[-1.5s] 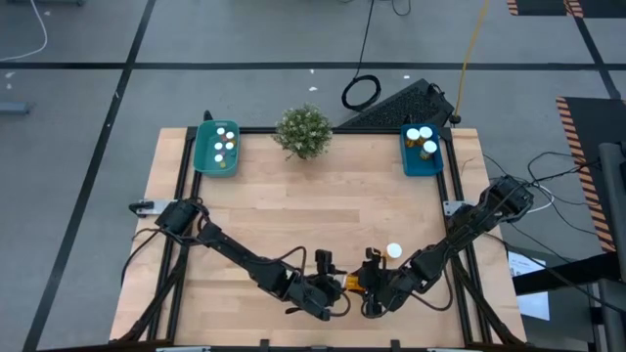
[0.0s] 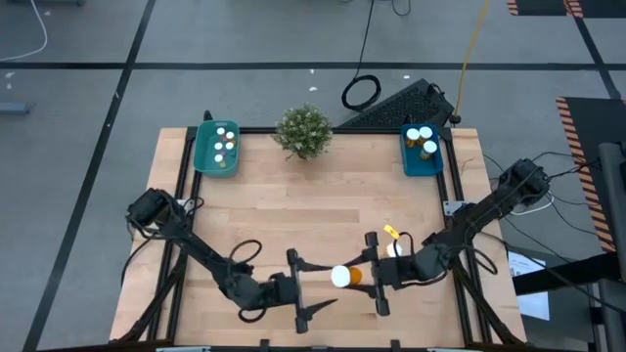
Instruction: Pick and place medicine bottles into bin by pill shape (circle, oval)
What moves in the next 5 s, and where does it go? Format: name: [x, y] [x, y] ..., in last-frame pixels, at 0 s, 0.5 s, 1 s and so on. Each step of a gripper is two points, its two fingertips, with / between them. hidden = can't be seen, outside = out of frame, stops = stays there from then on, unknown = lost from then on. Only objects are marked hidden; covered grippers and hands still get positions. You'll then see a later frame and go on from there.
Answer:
amber pill bottle with white cap: [345, 276] [343, 272] [342, 268] [346, 271] [352, 276] [347, 269] [345, 268] [340, 263] [340, 264] [339, 265] [329, 263]
robot's left gripper: [332, 269]/[338, 300] [340, 265]/[344, 297] [339, 258]/[345, 296] [338, 253]/[345, 289] [340, 250]/[347, 286] [344, 252]/[349, 289] [335, 249]/[338, 287] [342, 248]/[345, 285] [343, 253]/[345, 276] [343, 257]/[345, 274] [332, 256]/[333, 272]
robot's right gripper: [341, 284]/[339, 268] [337, 281]/[336, 265] [338, 280]/[337, 263] [340, 282]/[339, 265] [346, 283]/[343, 266] [342, 280]/[340, 263] [341, 279]/[339, 262] [336, 273]/[335, 256] [335, 273]/[334, 257] [335, 278]/[334, 252] [353, 274]/[352, 248]

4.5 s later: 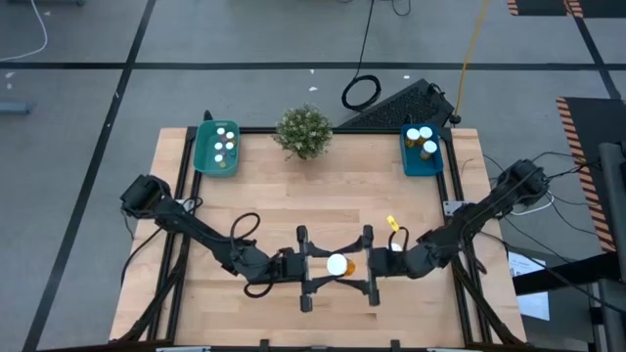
amber pill bottle with white cap: [339, 265] [329, 263] [322, 259] [319, 257] stops
robot's left gripper: [343, 257]/[345, 274] [332, 256]/[333, 272] [325, 248]/[327, 262] [321, 245]/[324, 258] [321, 246]/[323, 260] [323, 246]/[325, 260] [323, 247]/[325, 260] [322, 245]/[324, 268] [315, 243]/[319, 266] [317, 247]/[319, 262] [317, 248]/[319, 261]
robot's right gripper: [335, 278]/[334, 252] [353, 274]/[352, 248] [333, 269]/[332, 245] [323, 263]/[323, 241] stops

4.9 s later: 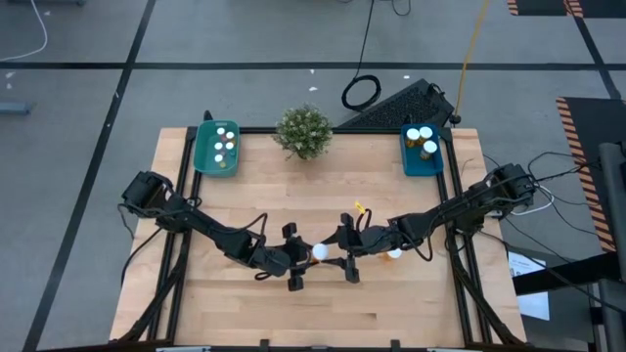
amber pill bottle with white cap: [318, 254] [317, 252] [318, 252] [350, 210] [376, 177] hidden hidden hidden hidden hidden hidden
amber pill bottle with white cap: [411, 138] [411, 138] [411, 138] [411, 138] [411, 138] [411, 138] [411, 138] [411, 138] [411, 138] [409, 142] [408, 154]
robot's left gripper: [317, 248]/[319, 261] [317, 247]/[319, 260] [316, 247]/[319, 263] [304, 239]/[312, 262] [307, 226]/[315, 246] [315, 219]/[320, 238] [316, 223]/[320, 244] stops
robot's right gripper: [322, 261]/[321, 245] [319, 258]/[318, 243] [319, 257]/[319, 243] [337, 224]/[341, 211] [378, 174]/[390, 167] [414, 156]/[427, 155] [431, 153]/[444, 154] [427, 154]/[440, 156] [426, 159]/[438, 162] [425, 161]/[440, 165] [423, 155]/[440, 160]

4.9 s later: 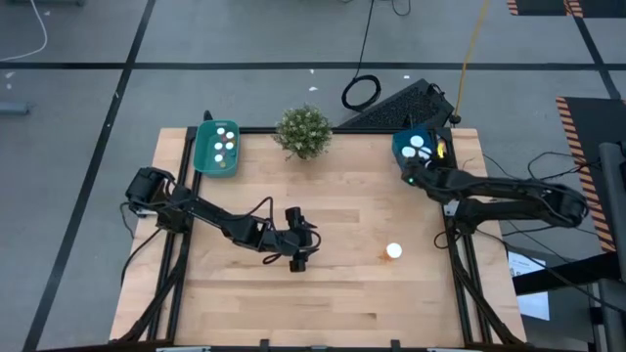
robot's left gripper: [317, 227]/[318, 248] [313, 219]/[315, 238] [307, 191]/[313, 208] [313, 187]/[320, 204] stops
robot's right gripper: [423, 156]/[440, 161] [399, 155]/[415, 155] [380, 187]/[390, 179] [409, 203]/[416, 196] [414, 196]/[419, 193] [413, 190]/[415, 188] [409, 183]/[411, 182] [404, 174]/[406, 173] [397, 179]/[399, 178] [418, 182]/[420, 181] [423, 176]/[425, 175]

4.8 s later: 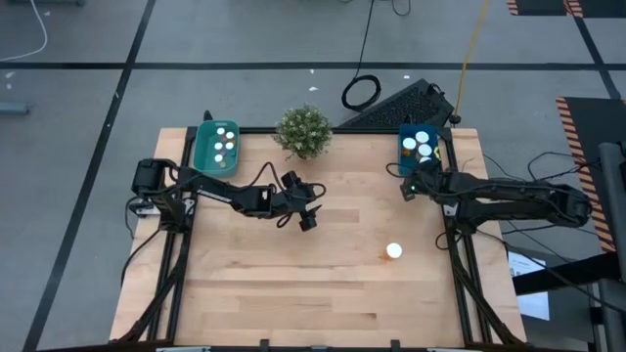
robot's left gripper: [313, 187]/[321, 204] [313, 187]/[321, 204] [313, 187]/[321, 204] [313, 187]/[320, 204] [313, 189]/[321, 207] [316, 203]/[322, 221] [321, 215]/[328, 234] stops
robot's right gripper: [422, 177]/[424, 176] [425, 174]/[427, 173] [427, 173]/[429, 172] [422, 181]/[424, 180] [405, 212]/[406, 211] [398, 233]/[399, 231] [398, 249]/[399, 241] [393, 245]/[398, 226] [400, 269]/[401, 247] [394, 257]/[399, 235] [392, 258]/[398, 237]

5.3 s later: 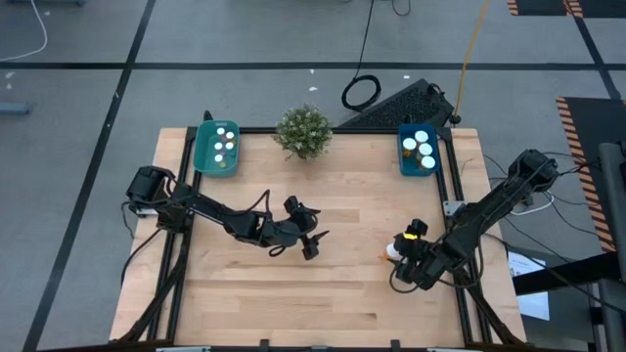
amber pill bottle with white cap: [391, 253] [392, 252] [390, 251] [378, 230] [382, 181] [401, 157] [400, 158] [403, 156] [405, 154] stops
robot's left gripper: [321, 212]/[329, 231] [321, 213]/[329, 232] [321, 213]/[329, 232] [319, 205]/[328, 224] [318, 195]/[327, 214] [317, 194]/[325, 213] [318, 192]/[327, 211] [318, 187]/[326, 206] [314, 198]/[320, 217] [312, 202]/[317, 221] [309, 192]/[313, 212]
robot's right gripper: [387, 257]/[394, 237] [389, 254]/[394, 239] [387, 254]/[391, 241] [375, 234]/[379, 221] [380, 185]/[387, 174] [396, 160]/[405, 151] [396, 160]/[405, 151] [398, 163]/[408, 154] [405, 158]/[416, 150] [405, 152]/[417, 145] [408, 154]/[420, 148]

